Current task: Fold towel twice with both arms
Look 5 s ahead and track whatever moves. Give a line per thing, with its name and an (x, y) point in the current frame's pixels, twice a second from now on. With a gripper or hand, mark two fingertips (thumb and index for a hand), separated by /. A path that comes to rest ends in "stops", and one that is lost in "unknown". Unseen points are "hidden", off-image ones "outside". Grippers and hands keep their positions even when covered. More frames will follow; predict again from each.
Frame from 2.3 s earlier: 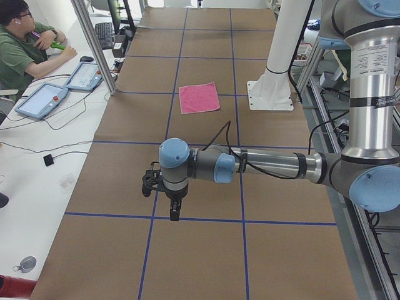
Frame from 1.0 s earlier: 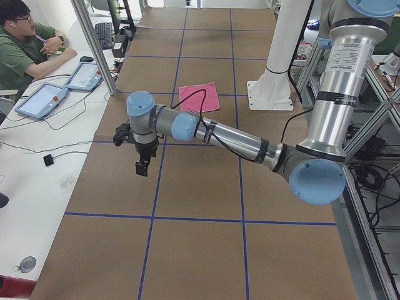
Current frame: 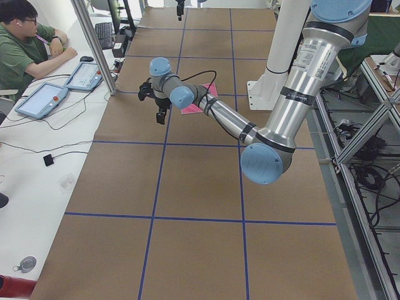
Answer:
hand on the right: (68, 47)/(72, 49) (59, 41)/(64, 44) (51, 35)/(57, 38) (50, 34)/(55, 37) (49, 34)/(55, 37) (49, 34)/(54, 37) (48, 34)/(53, 37) stops
robot's left gripper: (162, 124)/(168, 109) (189, 109)/(188, 95) (202, 104)/(199, 90) (208, 103)/(204, 89) (210, 105)/(205, 92) stops
robot's right gripper: (181, 20)/(183, 14) (183, 27)/(185, 23) (188, 32)/(190, 29) (191, 41)/(194, 42) (201, 57)/(204, 58) (210, 70)/(212, 70) (212, 76)/(214, 75) (213, 79)/(215, 78) (212, 83)/(214, 81) stops

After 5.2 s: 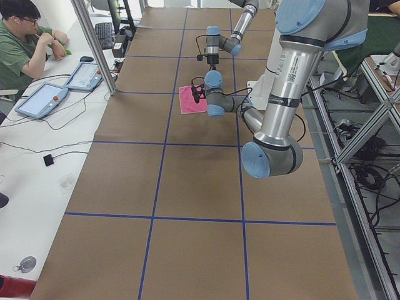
robot's left gripper: (212, 105)/(208, 91) (212, 105)/(208, 91) (217, 107)/(213, 94) (221, 110)/(217, 97) (220, 109)/(217, 99) (219, 109)/(217, 101) (218, 107)/(218, 104) (218, 104)/(218, 104) (219, 103)/(219, 103) (214, 98)/(214, 97) (205, 96)/(205, 96)
robot's right gripper: (213, 84)/(213, 84) (213, 84)/(213, 84) (213, 83)/(213, 83) (213, 83)/(213, 83) (213, 83)/(213, 83) (213, 83)/(213, 83) (213, 82)/(213, 82) (214, 80)/(214, 80) (215, 77)/(215, 77) (214, 77)/(214, 77) (205, 75)/(205, 75)

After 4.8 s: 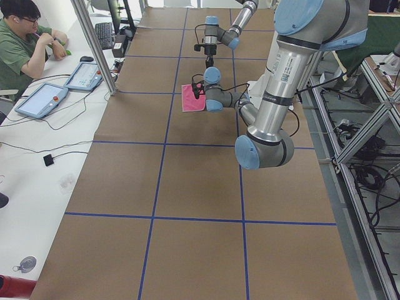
pink and grey towel: (199, 95) (196, 95) (194, 95) (193, 95) (192, 96) (192, 96) (192, 96) (191, 96) stops
robot's left gripper: (210, 95)/(210, 95) (201, 97)/(201, 97) (198, 99)/(198, 99) (197, 100)/(197, 100) (196, 103)/(196, 103) (195, 104)/(194, 104) (193, 103)/(193, 103) (192, 104)/(192, 104) (193, 106)/(191, 102) (195, 109)/(190, 96) (193, 107)/(188, 94)
robot's right gripper: (209, 75)/(209, 75) (201, 76)/(201, 76) (194, 76)/(194, 76) (190, 79)/(190, 79) (189, 80)/(189, 80) (189, 80)/(189, 80) (188, 80)/(188, 80) (188, 80)/(188, 80) (186, 80)/(188, 80) (184, 79)/(189, 78) (183, 77)/(189, 77)

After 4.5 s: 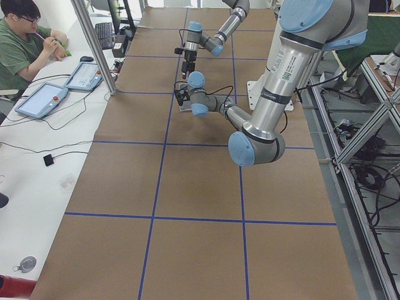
pink and grey towel: (189, 98) (189, 98) (189, 98) (189, 98) (191, 98) (199, 98) (208, 98) (215, 98) (217, 99) stops
robot's left gripper: (195, 109)/(190, 96) (193, 107)/(188, 94) (187, 104)/(181, 91) (185, 103)/(179, 90) (185, 103)/(179, 90) (183, 103)/(177, 90) (182, 103)/(176, 90) (182, 105)/(176, 92) (182, 105)/(176, 92) (184, 103)/(177, 90) (186, 100)/(180, 87)
robot's right gripper: (184, 79)/(189, 78) (183, 77)/(189, 77) (189, 81)/(195, 79) (193, 84)/(199, 82) (195, 82)/(195, 82) (196, 75)/(196, 75) (216, 79)/(216, 79) (230, 89)/(230, 88) (228, 93)/(230, 92) (217, 86)/(222, 85) (198, 70)/(205, 69)

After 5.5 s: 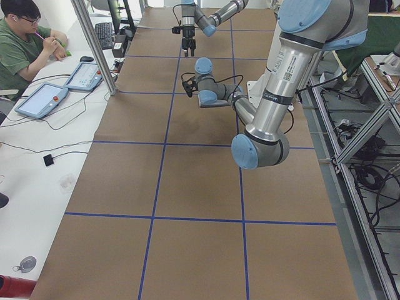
robot's left gripper: (203, 100)/(197, 87) (228, 100)/(221, 88) (238, 103)/(232, 91) (241, 103)/(235, 93) (243, 105)/(238, 96) (243, 103)/(238, 95) (242, 103)/(238, 95) (241, 103)/(238, 96) (240, 102)/(238, 97) (238, 99)/(238, 99) (235, 96)/(234, 96)

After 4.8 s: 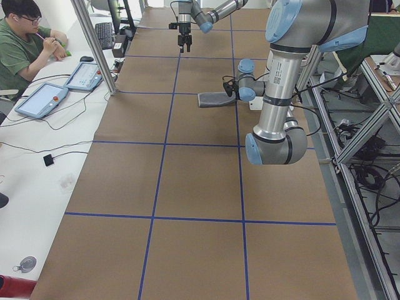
pink and grey towel: (218, 99) (213, 98) (208, 98) (204, 97) (202, 97) (200, 98) (199, 99) (197, 101) (195, 102) (192, 104) (189, 105)
robot's left gripper: (237, 98)/(237, 98) (228, 94)/(228, 94) (216, 90)/(216, 90) (206, 87)/(206, 87) (200, 88)/(199, 88) (198, 88)/(197, 88) (197, 94)/(197, 94) (194, 94)/(194, 94) (191, 95)/(191, 95) (188, 97)/(188, 97) (184, 99)/(184, 98)

